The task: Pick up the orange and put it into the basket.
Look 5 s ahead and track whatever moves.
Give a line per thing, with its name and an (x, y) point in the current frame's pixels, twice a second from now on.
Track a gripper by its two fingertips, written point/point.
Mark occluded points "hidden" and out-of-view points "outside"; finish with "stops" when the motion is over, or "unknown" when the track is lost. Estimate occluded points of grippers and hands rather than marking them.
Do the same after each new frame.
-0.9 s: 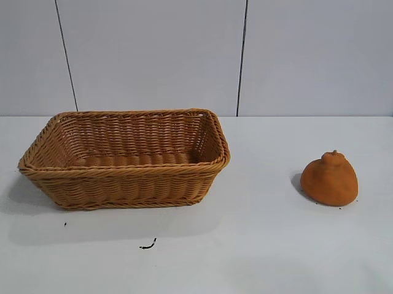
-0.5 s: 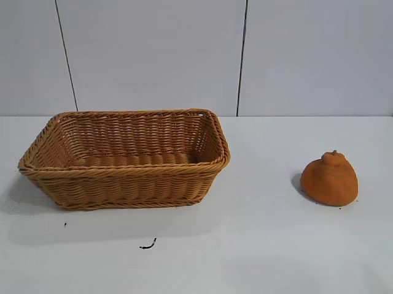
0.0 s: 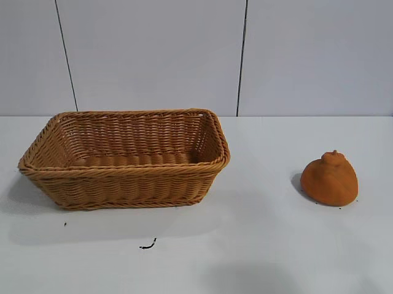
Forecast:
orange with knobby top: (329, 179) (329, 179) (329, 179) (330, 179) (333, 125) (314, 71) (235, 57) (169, 104) (150, 139) (153, 155) (154, 159)
black robot gripper: outside (357, 88)/(392, 93) (332, 133)/(383, 138) (319, 181)/(362, 178) (329, 134)/(356, 123) (312, 79)/(336, 66) (233, 67)/(256, 53) (169, 112)/(188, 100) (145, 137)/(172, 128) (156, 89)/(206, 82) (252, 71)/(306, 67)

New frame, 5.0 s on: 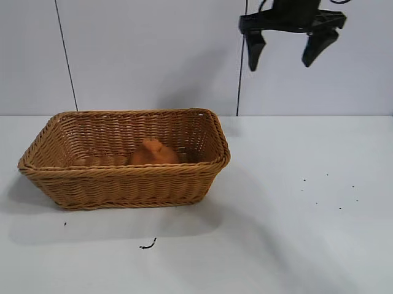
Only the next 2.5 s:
black robot gripper: (252, 71)/(306, 67) (313, 82)/(366, 81) (346, 105)/(392, 105) outside outside outside

